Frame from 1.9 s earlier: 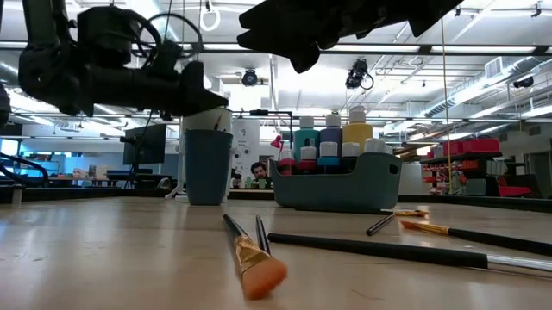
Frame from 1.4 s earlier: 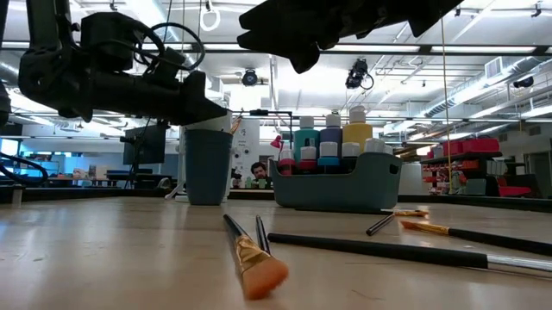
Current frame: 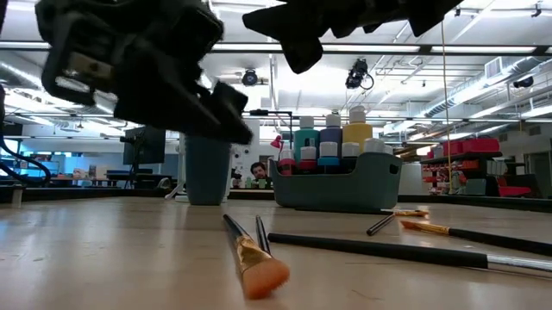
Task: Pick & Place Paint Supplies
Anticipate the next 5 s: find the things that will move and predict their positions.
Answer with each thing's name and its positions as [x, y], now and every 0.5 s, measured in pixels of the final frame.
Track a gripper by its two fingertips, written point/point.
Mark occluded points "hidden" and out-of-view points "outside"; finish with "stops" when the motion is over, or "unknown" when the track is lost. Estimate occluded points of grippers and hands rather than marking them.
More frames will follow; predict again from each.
wide orange-bristled paintbrush: [248, 253] [269, 246] [288, 240] [291, 237] [292, 235] [292, 233] [293, 231] [294, 228] [295, 224] [296, 222] [291, 207]
small silver-ferrule paintbrush: [381, 224] [382, 223] [383, 223] [384, 223] [384, 223] [385, 222] [387, 222] [388, 221] [389, 219] [391, 219] [395, 218]
fine-tipped black paintbrush: [262, 235] [301, 233] [336, 231] [349, 232] [354, 232] [354, 230] [354, 228] [365, 226] [394, 224] [413, 224] [418, 224]
large silver-ferrule paintbrush: [424, 254] [442, 259] [456, 263] [457, 263] [459, 263] [466, 259] [474, 254] [482, 249] [489, 241] [490, 238] [489, 237]
robot's left gripper: [244, 142]/[212, 136] [249, 234]/[210, 237] [232, 253]/[206, 257] [221, 255]/[211, 257] [221, 254]/[213, 255] [226, 248]/[218, 250] [239, 247]/[233, 247] [262, 232]/[259, 230] [268, 229]/[267, 227] [271, 227]/[270, 225] [285, 210]/[283, 204]
robot's right gripper: outside/[248, 20] outside/[247, 28] outside/[243, 17] outside/[243, 17] outside/[243, 17] outside [320, 81]/[306, 106] [402, 160]/[374, 166] [416, 230]/[386, 219] [404, 228]/[395, 224] [394, 211]/[393, 211]

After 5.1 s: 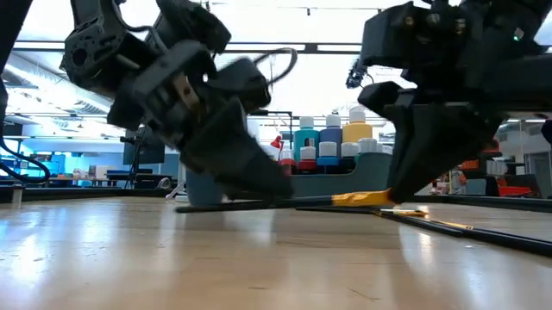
wide orange-bristled paintbrush: [290, 203] [255, 129] [243, 132] [246, 131] [250, 133] [249, 133] [202, 21] [197, 15] [220, 56] [226, 98] [221, 126]
robot's left gripper: [291, 198]/[287, 188] [317, 147]/[311, 129] [328, 140]/[326, 129] [322, 159]/[322, 153] [322, 153]/[321, 148] [317, 147]/[317, 146] [280, 9]/[280, 6] outside [246, 27]/[246, 27] [255, 71]/[256, 71] [251, 102]/[253, 102]
robot's right gripper: [391, 196]/[391, 196] [348, 116]/[348, 116] [334, 114]/[334, 114] [333, 116]/[332, 116] [339, 117]/[339, 117] [319, 98]/[316, 99] outside [331, 32]/[327, 40] [334, 41]/[331, 49] stops

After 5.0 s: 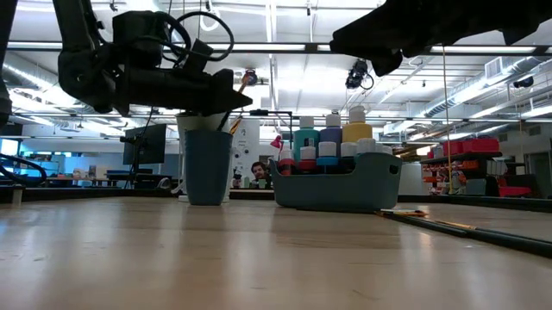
wide orange-bristled paintbrush: [221, 126] [219, 138] [218, 150] stops
robot's left gripper: [251, 102]/[253, 102] [250, 93]/[254, 93] [259, 64]/[262, 61] [256, 74]/[255, 67] [253, 100]/[251, 95] [253, 100]/[252, 95] [253, 101]/[251, 96] [253, 101]/[252, 98] [257, 107]/[258, 106] stops
robot's right gripper: [333, 39]/[330, 47] [333, 39]/[330, 47] [332, 35]/[329, 43] [326, 32]/[325, 36] [344, 78]/[341, 84] [379, 127]/[374, 130] [395, 147]/[386, 148] [399, 155]/[392, 155] [417, 182]/[408, 182] [419, 203]/[413, 201] [416, 198]/[410, 200]

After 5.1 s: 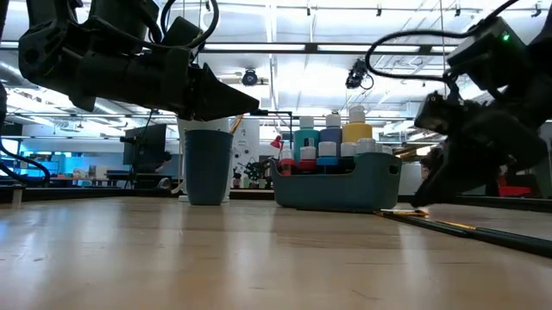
small silver-ferrule paintbrush: [396, 218] [396, 218] [379, 152] [361, 86] [265, 63] [215, 82] [213, 98] [223, 106] [244, 54] [228, 80] hidden
slender black paintbrush: [361, 211] [359, 211] [353, 211] [348, 210] stops
fine-tipped black paintbrush: [419, 224] [419, 224] [413, 226] [407, 228] [417, 228] [410, 228] stops
robot's left gripper: [258, 108]/[259, 105] [258, 108]/[259, 104] [258, 108]/[259, 104] [261, 105]/[259, 95] [260, 54]/[248, 23] [262, 91]/[255, 61] [263, 94]/[257, 72] [260, 102]/[259, 97] [273, 50]/[272, 48] [240, 59]/[242, 58] [226, 114]/[229, 114]
robot's right gripper: [418, 204]/[412, 205] [416, 224]/[413, 223] [392, 195]/[392, 195] [355, 120]/[354, 120] [310, 47]/[309, 47] [272, 74]/[271, 73] [268, 78]/[267, 78] [264, 74]/[259, 67] [313, 105]/[307, 103] [337, 157]/[330, 155] [322, 143]/[315, 141]

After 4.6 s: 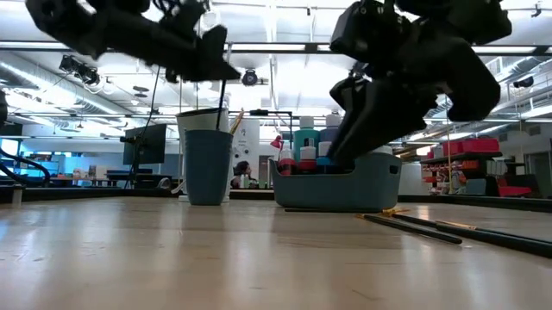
slender black paintbrush: [347, 210] [347, 210] [347, 210] [347, 210] [347, 210] [347, 210] [347, 210] [344, 198] [339, 178] [335, 158] [279, 113]
robot's left gripper: [238, 75]/[239, 74] [225, 116]/[230, 117] [228, 107]/[233, 106] [273, 54]/[274, 51] [270, 67]/[270, 63] [270, 68]/[271, 64] [270, 68]/[271, 64] [270, 68]/[271, 64] [270, 68]/[271, 64] [271, 63]/[271, 54] [258, 77]/[254, 47]
robot's right gripper: [338, 159]/[331, 158] [320, 141]/[314, 140] [307, 133]/[304, 132] [368, 160]/[362, 160] [425, 185]/[419, 182] [458, 211]/[450, 207] [412, 206]/[405, 200] [407, 215]/[402, 211] [407, 215]/[407, 215] [385, 158]/[385, 158] [295, 52]/[295, 52]

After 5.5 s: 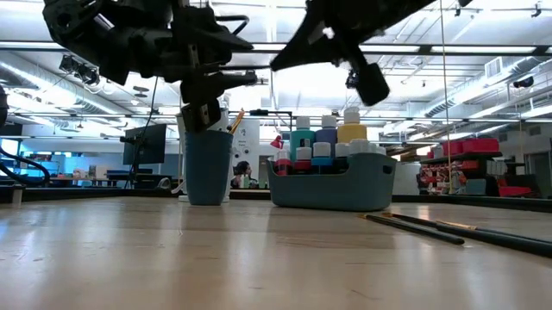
slender black paintbrush: [224, 68] [222, 76] [226, 91] [241, 45] [235, 65] [217, 105] hidden hidden hidden hidden hidden
robot's left gripper: [254, 80]/[251, 49] [255, 80]/[254, 60] [255, 74]/[254, 69] [254, 28]/[254, 26] [242, 44]/[243, 43] [223, 88]/[224, 87] [222, 113]/[226, 112] [234, 99]/[238, 97] [263, 70]/[264, 66] [263, 70]/[264, 66] [256, 77]/[258, 74]
robot's right gripper: [274, 67]/[274, 67] [269, 66]/[269, 65] [268, 58]/[266, 53] [300, 22]/[299, 19] [322, 97]/[322, 96] [321, 92]/[320, 91] [316, 87]/[316, 86] [317, 87]/[316, 87] [326, 70]/[318, 76] [346, 16]/[333, 37] outside

